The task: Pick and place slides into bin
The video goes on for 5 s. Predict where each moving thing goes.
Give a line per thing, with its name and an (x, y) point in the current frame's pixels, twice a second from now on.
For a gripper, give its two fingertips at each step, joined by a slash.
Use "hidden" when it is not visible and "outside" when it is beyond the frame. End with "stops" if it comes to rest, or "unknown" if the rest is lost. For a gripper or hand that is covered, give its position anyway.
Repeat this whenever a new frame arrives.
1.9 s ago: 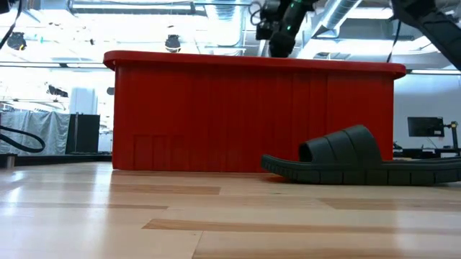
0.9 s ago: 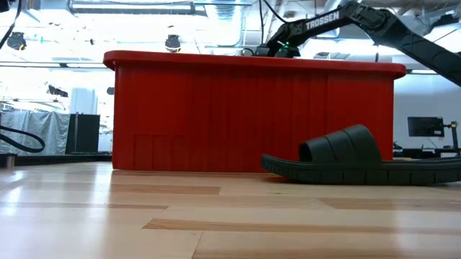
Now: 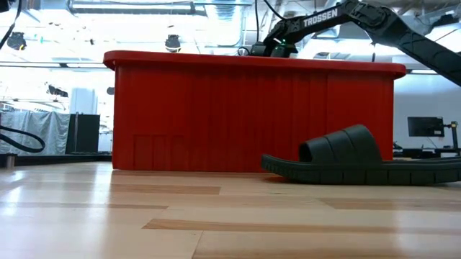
robot's right gripper: (255, 112)/(255, 112) (255, 112)/(254, 112) (254, 112)/(253, 112) (253, 112)/(252, 111) (263, 82)/(262, 80) (298, 31)/(299, 32) (332, 23)/(333, 30) (371, 18)/(374, 29) (451, 3)/(454, 16) outside outside

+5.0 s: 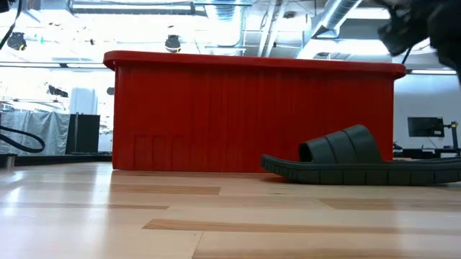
black slide sandal: (365, 160) (365, 160) (365, 160) (365, 160) (365, 160) (363, 160) (362, 161) (357, 157) (362, 101) (339, 13) hidden
robot's right gripper: outside (442, 145)/(460, 138) (410, 146)/(417, 145) (378, 138)/(386, 141) (370, 81)/(384, 94) (350, 106)/(371, 124) (316, 129)/(338, 145) (300, 177)/(302, 178) (306, 111)/(307, 111) outside outside

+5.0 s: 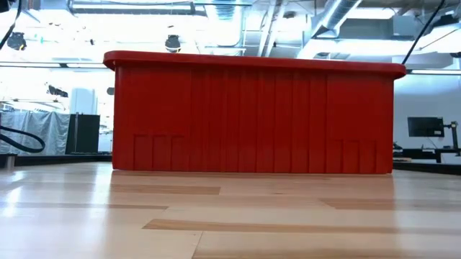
black slide sandal: hidden (290, 4) (290, 61) hidden hidden hidden hidden hidden hidden hidden hidden
robot's right gripper: outside (261, 1)/(261, 1) (258, 63)/(258, 63) (268, 93)/(268, 93) (284, 99)/(284, 99) (280, 118)/(281, 118) (282, 129)/(282, 129) (283, 129)/(284, 129) (283, 129)/(283, 129) (279, 139)/(279, 140) (280, 141)/(280, 141)

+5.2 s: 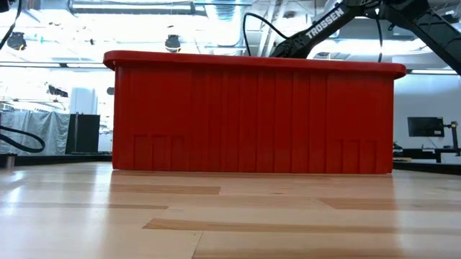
robot's right gripper: (281, 141)/(281, 141) (279, 140)/(280, 141) (278, 140)/(281, 142) (277, 140)/(281, 142) (277, 140)/(280, 141) (273, 138)/(283, 143) (269, 138)/(280, 143) (266, 139)/(276, 145) (271, 133)/(281, 137) stops

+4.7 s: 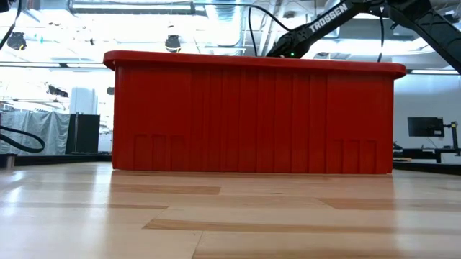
robot's right gripper: (272, 133)/(282, 137) (272, 129)/(282, 133) (276, 127)/(288, 129) (274, 127)/(286, 130) (273, 123)/(286, 125) (279, 45)/(291, 50) outside outside outside outside outside

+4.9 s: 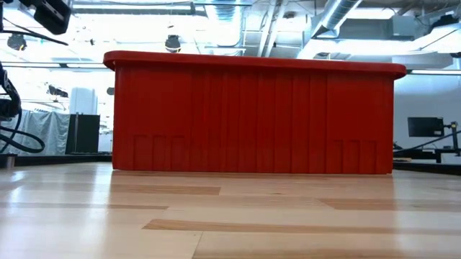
robot's left gripper: outside outside outside (48, 31)/(44, 25) (50, 52)/(48, 46) (36, 50)/(32, 44) stops
robot's right gripper: outside outside (423, 26)/(406, 45) (432, 78)/(420, 98) (434, 100)/(424, 119) stops

